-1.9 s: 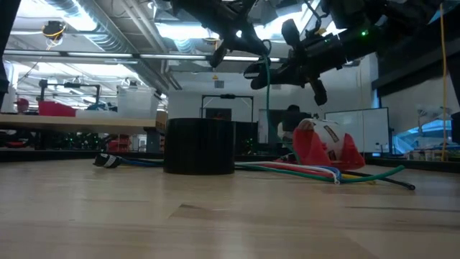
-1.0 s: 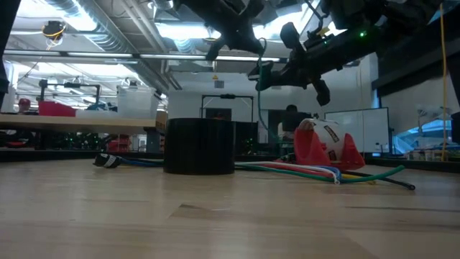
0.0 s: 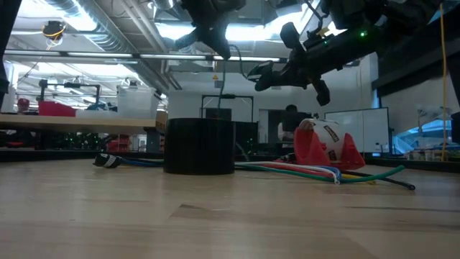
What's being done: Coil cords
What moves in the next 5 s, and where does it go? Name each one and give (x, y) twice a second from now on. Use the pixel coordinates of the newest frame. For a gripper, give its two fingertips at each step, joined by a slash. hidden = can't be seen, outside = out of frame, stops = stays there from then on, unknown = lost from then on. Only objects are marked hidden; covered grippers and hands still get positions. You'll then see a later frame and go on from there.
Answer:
green cord with black plug: (223, 88) (214, 85) (204, 83) (199, 80) (212, 79) (224, 77) (236, 83) (234, 88) (239, 88) (258, 88) (272, 87)
robot's left gripper: (229, 58)/(229, 58) (228, 57)/(228, 57) (215, 70)/(215, 70) (203, 51)/(203, 51) (200, 69)/(200, 69) (209, 73)/(209, 73) (225, 60)/(225, 60) (225, 68)/(225, 68) (222, 67)/(222, 67) (238, 54)/(238, 54) (256, 46)/(256, 46)
robot's right gripper: (271, 83)/(271, 83) (270, 84)/(270, 84) (275, 86)/(275, 86) (290, 59)/(290, 59) (289, 60)/(289, 61) (286, 59)/(286, 59) (274, 76)/(274, 76) (284, 81)/(284, 81) (283, 82)/(283, 82) (285, 87)/(285, 87) (292, 93)/(292, 93)

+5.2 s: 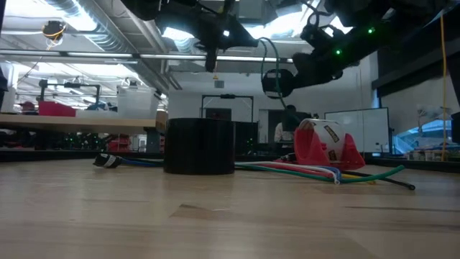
green cord with black plug: (277, 86) (279, 76) (272, 82) (272, 75) (268, 81) (258, 85) (228, 86) (225, 86) (231, 86) (266, 80) (265, 80)
robot's left gripper: (259, 45)/(259, 45) (264, 38)/(264, 38) (253, 42)/(253, 42) (261, 38)/(261, 38) (256, 37)/(256, 37) (259, 31)/(259, 31) (226, 73)/(226, 73) (227, 75)/(231, 71) (222, 86)/(229, 81) (235, 74)/(240, 71) (259, 46)/(265, 40)
robot's right gripper: (288, 88)/(288, 88) (274, 71)/(274, 71) (271, 87)/(271, 87) (264, 69)/(264, 70) (266, 78)/(266, 78) (269, 74)/(269, 74) (288, 45)/(288, 45) (293, 38)/(293, 38) (294, 39)/(294, 39) (296, 44)/(296, 44) (297, 45)/(297, 45)

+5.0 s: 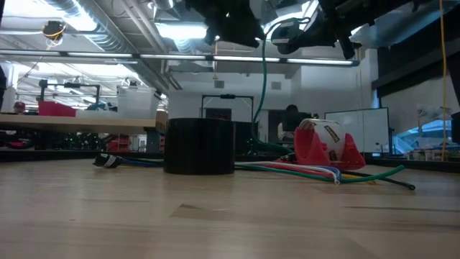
green cord with black plug: (265, 80) (265, 79) (265, 78) (257, 78) (230, 82) (224, 87) (232, 89) (235, 91) (241, 91) (247, 88) (248, 84)
robot's left gripper: (259, 46)/(265, 40) (272, 26)/(279, 16) (284, 32)/(291, 22) (284, 31)/(286, 28) (258, 68)/(258, 68) (241, 67)/(241, 67) (246, 57)/(246, 57) (250, 64)/(250, 64) (253, 60)/(253, 60) (265, 48)/(265, 48) (268, 45)/(270, 44)
robot's right gripper: (297, 45)/(297, 45) (297, 47)/(297, 47) (294, 37)/(294, 37) (294, 37)/(294, 37) (291, 33)/(291, 33) (291, 55)/(291, 55) (275, 79)/(276, 79) (268, 82)/(268, 82) (268, 86)/(269, 86) (265, 73)/(265, 73) (265, 63)/(265, 63)

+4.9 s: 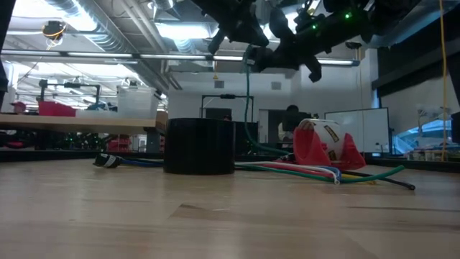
green cord with black plug: (248, 85) (249, 83) (251, 81) (255, 81) (252, 82) (239, 85) (227, 87) (223, 83) (224, 82) (220, 86) (220, 91)
robot's left gripper: (269, 44)/(270, 44) (265, 50)/(267, 48) (258, 58)/(259, 57) (253, 63)/(253, 62) (257, 76)/(257, 76) (236, 77)/(236, 77) (238, 81)/(239, 81) (243, 77)/(244, 76) (244, 77)/(245, 76) (235, 85)/(238, 84) (225, 91)/(229, 90)
robot's right gripper: (265, 65)/(266, 65) (265, 59)/(265, 59) (270, 45)/(270, 45) (270, 44)/(270, 45) (269, 36)/(269, 37) (275, 49)/(275, 49) (283, 72)/(283, 72) (275, 92)/(275, 92) (271, 89)/(271, 89) (271, 89)/(271, 89) (270, 81)/(270, 81)

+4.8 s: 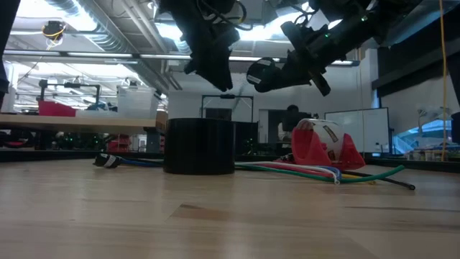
green cord with black plug: (226, 89) (210, 95) (218, 96) (229, 94) (264, 83) (302, 82) (310, 84) (309, 84) (304, 81) stops
robot's left gripper: (226, 91)/(230, 89) (213, 94)/(217, 94) (219, 89)/(224, 89) (208, 83)/(213, 82) (138, 31)/(139, 31) (158, 61)/(159, 60) (217, 61)/(219, 56) (277, 72)/(283, 66) (296, 76)/(302, 70) (301, 70)/(307, 64) (304, 64)/(310, 59)
robot's right gripper: (271, 87)/(271, 87) (270, 79)/(270, 79) (272, 80)/(272, 80) (276, 84)/(276, 84) (306, 45)/(306, 45) (323, 37)/(323, 37) (309, 51)/(309, 52) (300, 54)/(300, 54) (299, 48)/(299, 48) (300, 45)/(300, 45) (300, 44)/(300, 44)

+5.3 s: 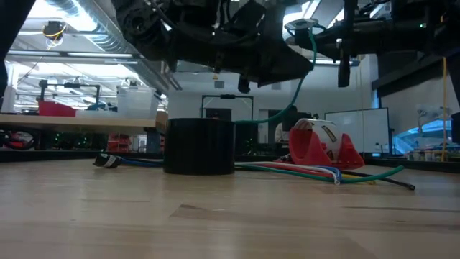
green cord with black plug: (301, 81) (301, 81) (300, 81) (283, 86) (250, 91) (235, 98) (232, 98) (237, 95) (241, 94) (243, 88) (244, 85)
robot's left gripper: (307, 73)/(313, 67) (312, 85)/(318, 80) (306, 96)/(306, 96) (285, 112)/(285, 112) (239, 107)/(239, 107) (242, 104)/(242, 104) (235, 106)/(235, 106) (243, 95)/(243, 95) (248, 97)/(248, 97) (265, 80)/(265, 80) (277, 60)/(277, 60)
robot's right gripper: (300, 44)/(300, 45) (299, 44)/(299, 44) (299, 44)/(299, 45) (299, 46)/(299, 46) (301, 62)/(301, 62) (303, 88)/(303, 89) (300, 89)/(300, 89) (296, 92)/(296, 92) (292, 105)/(292, 105) (283, 98)/(283, 98) (277, 90)/(277, 90)

